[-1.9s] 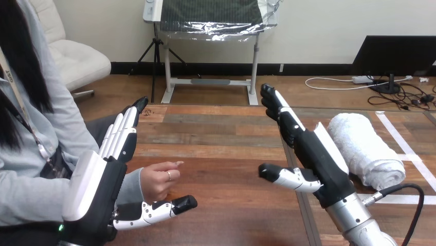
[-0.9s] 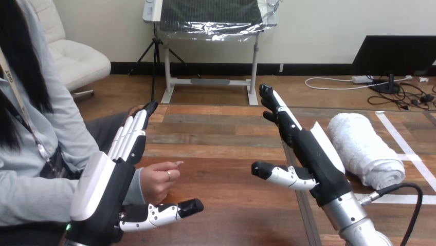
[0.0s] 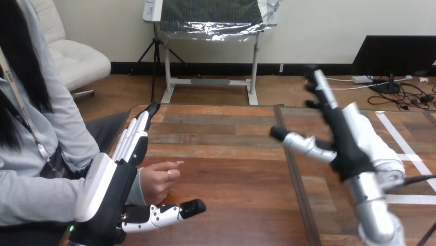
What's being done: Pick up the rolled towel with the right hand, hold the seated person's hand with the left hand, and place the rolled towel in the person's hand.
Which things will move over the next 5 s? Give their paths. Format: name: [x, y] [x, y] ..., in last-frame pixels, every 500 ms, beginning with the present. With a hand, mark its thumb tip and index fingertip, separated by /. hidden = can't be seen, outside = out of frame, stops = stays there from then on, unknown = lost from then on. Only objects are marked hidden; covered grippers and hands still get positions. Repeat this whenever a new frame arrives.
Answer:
left robot hand: [204, 206]/[159, 104] [207, 209]/[162, 106] [206, 210]/[162, 108] [207, 212]/[163, 110] [210, 213]/[166, 109] [211, 214]/[167, 108] [211, 217]/[168, 107] [210, 221]/[169, 107] [208, 225]/[169, 106] [205, 232]/[167, 107] [201, 238]/[164, 107]
right robot hand: [272, 131]/[311, 68] [298, 105]/[348, 49] [317, 82]/[374, 33] [329, 72]/[389, 32] [332, 78]/[393, 48] [331, 93]/[390, 70] [334, 105]/[391, 85] [339, 118]/[394, 102] [343, 132]/[397, 120] [344, 148]/[397, 137] [346, 163]/[397, 154]

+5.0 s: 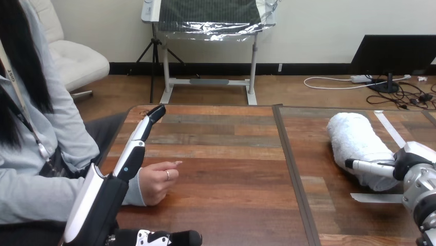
rolled white towel: [363, 151] [362, 151] [361, 151] [359, 150] [356, 149] [350, 143] [337, 136] [328, 132] [318, 129] [307, 128] [302, 131]
left robot hand: [201, 238]/[164, 107] [203, 241]/[171, 109] [205, 243]/[177, 111] [205, 245]/[179, 111] [207, 245]/[181, 112] [207, 245]/[183, 113] [208, 245]/[187, 116] [210, 245]/[189, 118] [210, 245]/[190, 119] stops
right robot hand: [346, 163]/[397, 154] [346, 167]/[396, 154] [347, 171]/[395, 155] [348, 176]/[392, 155] [351, 177]/[388, 153] [349, 168]/[383, 147] [340, 156]/[371, 135] [328, 145]/[357, 125] [317, 139]/[344, 119] [305, 135]/[330, 117] [304, 137]/[329, 119]

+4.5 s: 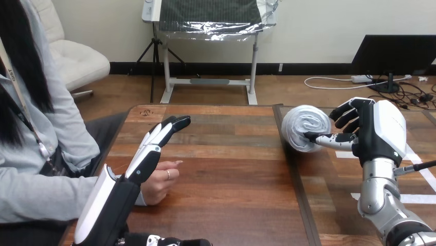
rolled white towel: [307, 128] [302, 131] [297, 134] [292, 136] [285, 141] [281, 143] stops
left robot hand: [209, 245]/[190, 120] [209, 244]/[190, 121] [209, 244]/[190, 122] [209, 243]/[190, 122] [211, 241]/[192, 121] [211, 240]/[192, 120] [211, 240]/[192, 120] [212, 236]/[195, 120] stops
right robot hand: [305, 135]/[330, 117] [304, 137]/[329, 119] [303, 139]/[328, 121] [300, 140]/[323, 124] [298, 145]/[318, 127] [300, 161]/[319, 141] [306, 183]/[325, 164] [308, 176]/[329, 157] [308, 163]/[329, 144] [306, 146]/[328, 122] [299, 137]/[322, 105]

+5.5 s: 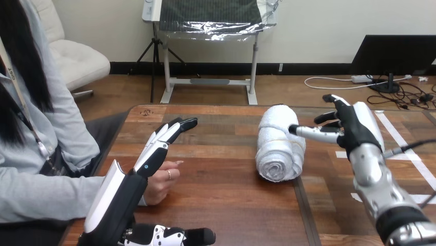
rolled white towel: [280, 143] [280, 143] [280, 143] [280, 143] [280, 143] [280, 143] [280, 143] [280, 143] [281, 145] [282, 152] [284, 160]
left robot hand: [215, 236]/[198, 122] [219, 239]/[202, 124] [221, 241]/[205, 124] [225, 242]/[210, 126] [229, 243]/[215, 128] [233, 244]/[221, 130] [239, 245]/[226, 129] [238, 245]/[236, 130] [223, 245]/[232, 137] [212, 245]/[223, 140] [211, 245]/[221, 137]
right robot hand: [290, 129]/[324, 98] [284, 120]/[327, 97] [277, 113]/[320, 102] [266, 113]/[308, 103] [254, 113]/[295, 103] [243, 113]/[285, 103] [238, 114]/[281, 98] [230, 117]/[274, 90] [238, 141]/[270, 98] [258, 152]/[276, 102] [262, 157]/[271, 116]

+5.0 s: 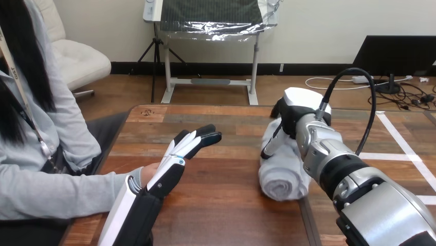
rolled white towel: [284, 160] [283, 164] [283, 169] [285, 171] [286, 173] [287, 175] [288, 176] [288, 175] [286, 169] [282, 160] [282, 160]
left robot hand: [211, 245]/[221, 137] [212, 245]/[223, 138] [210, 245]/[222, 138] [213, 245]/[225, 139] [216, 245]/[227, 140] [219, 245]/[230, 141] [220, 245]/[229, 142] [222, 245]/[229, 142] [226, 245]/[230, 141] [232, 245]/[232, 139] [235, 245]/[238, 138]
right robot hand: [262, 157]/[271, 116] [259, 159]/[266, 128] [256, 152]/[260, 127] [254, 153]/[260, 133] [253, 153]/[259, 138] [251, 154]/[259, 144] [253, 157]/[260, 147] [253, 159]/[259, 143] [248, 154]/[256, 123] [243, 138]/[256, 94] [254, 126]/[270, 81]

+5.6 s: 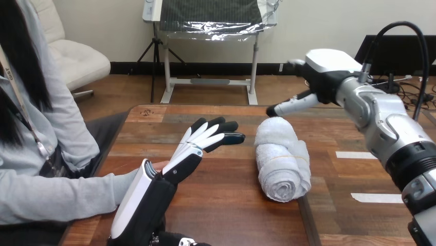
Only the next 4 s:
left robot hand: [238, 245]/[245, 138] [239, 245]/[247, 135] [235, 245]/[242, 131] [231, 245]/[240, 135] [225, 245]/[238, 137] [217, 245]/[234, 136] [213, 245]/[232, 134] [215, 245]/[235, 136] [217, 245]/[239, 142]
right robot hand: [268, 112]/[287, 65] [278, 122]/[307, 100] [281, 137]/[320, 125] [265, 144]/[304, 129] [251, 142]/[290, 130] [243, 127]/[282, 122] [239, 119]/[278, 117] [238, 126]/[279, 120] [238, 133]/[281, 122]

